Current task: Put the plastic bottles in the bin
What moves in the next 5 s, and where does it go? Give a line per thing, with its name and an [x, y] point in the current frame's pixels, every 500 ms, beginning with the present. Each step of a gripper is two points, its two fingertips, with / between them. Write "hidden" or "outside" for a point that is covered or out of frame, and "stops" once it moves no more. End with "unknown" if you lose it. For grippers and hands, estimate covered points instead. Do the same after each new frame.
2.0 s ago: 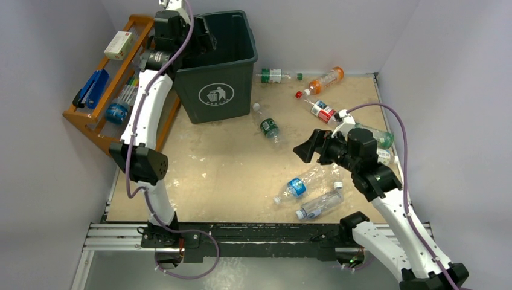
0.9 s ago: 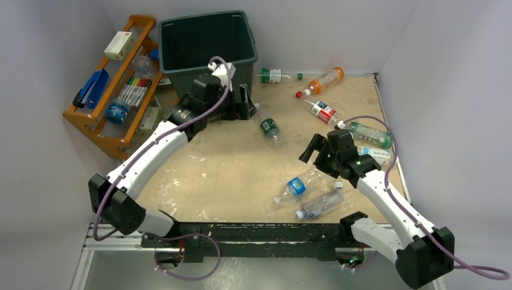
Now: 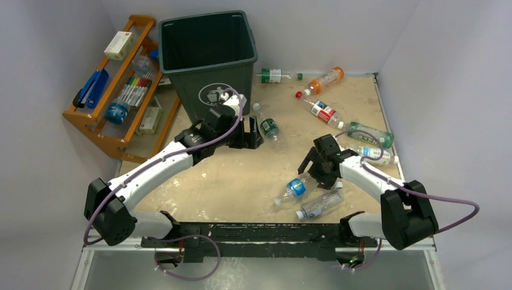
clear bottle with bright blue label: [298, 186] [297, 178] [293, 170] [289, 161] [286, 163] [285, 168] [283, 168] [280, 160] [277, 148] [271, 102] [259, 55]
robot's left gripper: [243, 138]/[263, 140] [242, 150]/[261, 152] [235, 164]/[253, 166] [241, 174]/[259, 177] [259, 167]/[274, 173] [278, 177]/[295, 187] [280, 170]/[296, 177] [276, 168]/[290, 174] [273, 153]/[288, 159] [267, 111]/[283, 115] [255, 64]/[271, 65]
robot's right gripper: [300, 173]/[317, 185] [297, 168]/[311, 174] [290, 154]/[300, 158] [288, 138]/[297, 141] [281, 142]/[290, 143] [277, 149]/[284, 149] [276, 148]/[281, 149] [275, 146]/[284, 148] [288, 150]/[299, 150] [295, 162]/[308, 164] [296, 172]/[310, 176]

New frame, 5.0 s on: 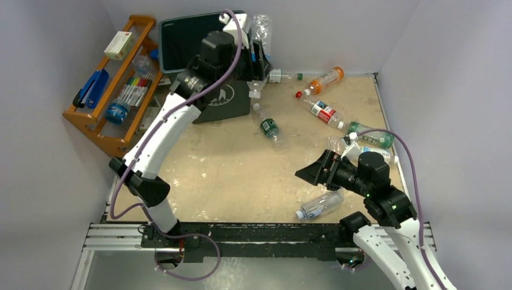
clear bottle with bright blue label: [259, 54] [222, 24] [223, 31] [228, 53] hidden hidden hidden hidden hidden hidden hidden
clear bottle with grey-blue label: [321, 205] [321, 205] [321, 205] [321, 205] [321, 205] [321, 205] [320, 205] [306, 196] [283, 181] [274, 164] [264, 159]
robot's left gripper: [255, 65]/[271, 66] [216, 21]/[227, 16] [205, 20]/[217, 10] [195, 37]/[210, 26] [206, 55]/[224, 46] [224, 107]/[242, 103] [224, 117]/[241, 114] [221, 125]/[238, 122] [220, 133]/[238, 131] [227, 140]/[242, 136] [238, 135]/[250, 133]
robot's right gripper: [296, 172]/[310, 176] [298, 175]/[312, 179] [299, 176]/[313, 181] [309, 176]/[326, 189] [312, 181]/[330, 199] [312, 188]/[327, 208] [310, 191]/[325, 212] [303, 190]/[318, 206] [276, 173]/[288, 179] [267, 163]/[277, 162] [258, 162]/[264, 157]

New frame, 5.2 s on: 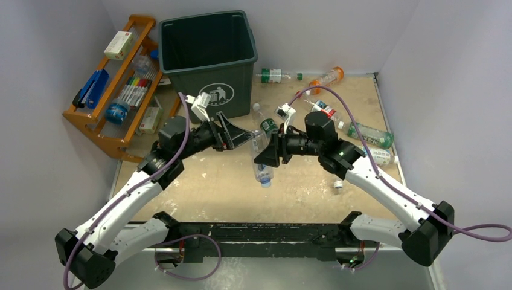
clear bottle with grey-blue label: [261, 158] [257, 158] [257, 158] [259, 149] [261, 132] [239, 84] [216, 48] [204, 36] [195, 38] [198, 49] hidden
robot's left gripper: [241, 135]/[253, 134] [249, 140]/[262, 140] [254, 138]/[265, 139] [259, 130]/[270, 132] [260, 108]/[273, 110] [236, 55]/[249, 55] [201, 21]/[212, 16] [189, 14]/[198, 7] [180, 19]/[187, 12] [175, 29]/[185, 18] [172, 35]/[184, 21]
robot's right gripper: [255, 159]/[261, 153] [250, 159]/[256, 154] [249, 161]/[255, 156] [253, 163]/[264, 154] [266, 166]/[282, 160] [275, 161]/[296, 160] [273, 139]/[295, 137] [269, 137]/[289, 131] [267, 141]/[284, 135] [271, 143]/[283, 139] [277, 139]/[291, 136]

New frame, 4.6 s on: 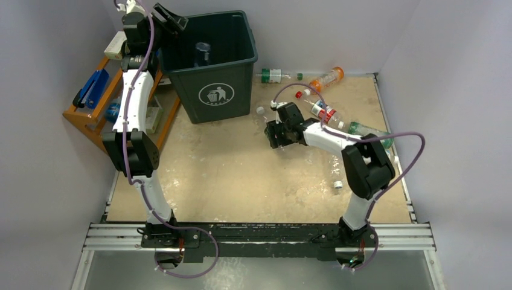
white-capped bottle with dark green label: [272, 131] [278, 118] [284, 106] [276, 77] [257, 53] [242, 38] [232, 31] [231, 46] [230, 60] stops
robot's left gripper: [174, 31]/[186, 20] [170, 32]/[183, 19] [166, 45]/[181, 33] [179, 88]/[193, 79] [196, 124]/[212, 117] [197, 148]/[214, 143] [194, 163]/[211, 158] [193, 165]/[210, 159] [192, 164]/[210, 157] [195, 151]/[212, 145] [210, 139]/[227, 134]
robot's right gripper: [272, 144]/[284, 140] [279, 138]/[293, 135] [284, 128]/[298, 126] [278, 102]/[292, 98] [259, 77]/[273, 73] [241, 63]/[253, 59] [230, 45]/[243, 40] [220, 39]/[233, 35] [221, 36]/[239, 30] [269, 44]/[293, 36] [301, 105]/[326, 107]

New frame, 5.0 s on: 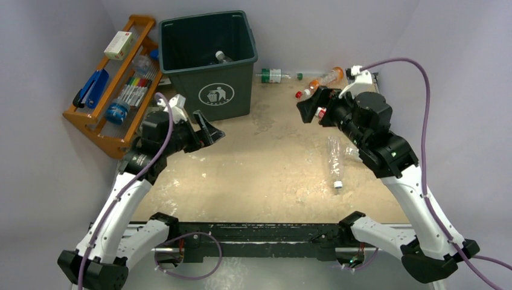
clear unlabelled bottle: [336, 162] [336, 162] [336, 162] [336, 162] [335, 163] [332, 163] [329, 160] [326, 158] stops
robot's left gripper: [207, 140]/[224, 134] [264, 160]/[284, 163] [307, 168]/[326, 170] [330, 179]/[349, 179] [331, 179]/[350, 177] [334, 177]/[348, 174] [329, 177]/[335, 176] [310, 176]/[320, 175] [282, 175]/[294, 172] [263, 170]/[277, 167] [253, 171]/[267, 168]
robot's right gripper: [299, 102]/[325, 102] [320, 130]/[341, 145] [338, 126]/[358, 144] [344, 128]/[363, 145] [347, 132]/[366, 149] [344, 136]/[364, 153] [340, 141]/[360, 157] [325, 138]/[348, 151] [314, 131]/[337, 143] [303, 145]/[320, 162] [302, 155]/[317, 173]

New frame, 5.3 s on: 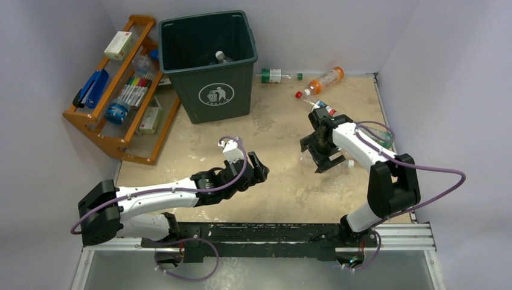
clear unlabelled bottle: [326, 160] [328, 160] [328, 156] [305, 155] [292, 139] [280, 100] [268, 62] [246, 36] [235, 24] [227, 29] [214, 46]
robot's left gripper: [253, 172]/[267, 169] [252, 172]/[266, 168] [249, 172]/[264, 168] [247, 171]/[261, 168] [234, 168]/[248, 164] [226, 169]/[240, 164] [223, 171]/[236, 166] [220, 173]/[233, 168] [216, 175]/[229, 170] [212, 174]/[225, 169] [211, 173]/[225, 169]
robot's right gripper: [305, 152]/[317, 172] [305, 152]/[316, 171] [308, 158]/[316, 172] [287, 165]/[297, 175] [269, 155]/[282, 162] [259, 125]/[273, 125] [253, 94]/[269, 89] [238, 68]/[253, 60] [226, 49]/[241, 41] [222, 43]/[237, 36] [216, 44]/[238, 33]

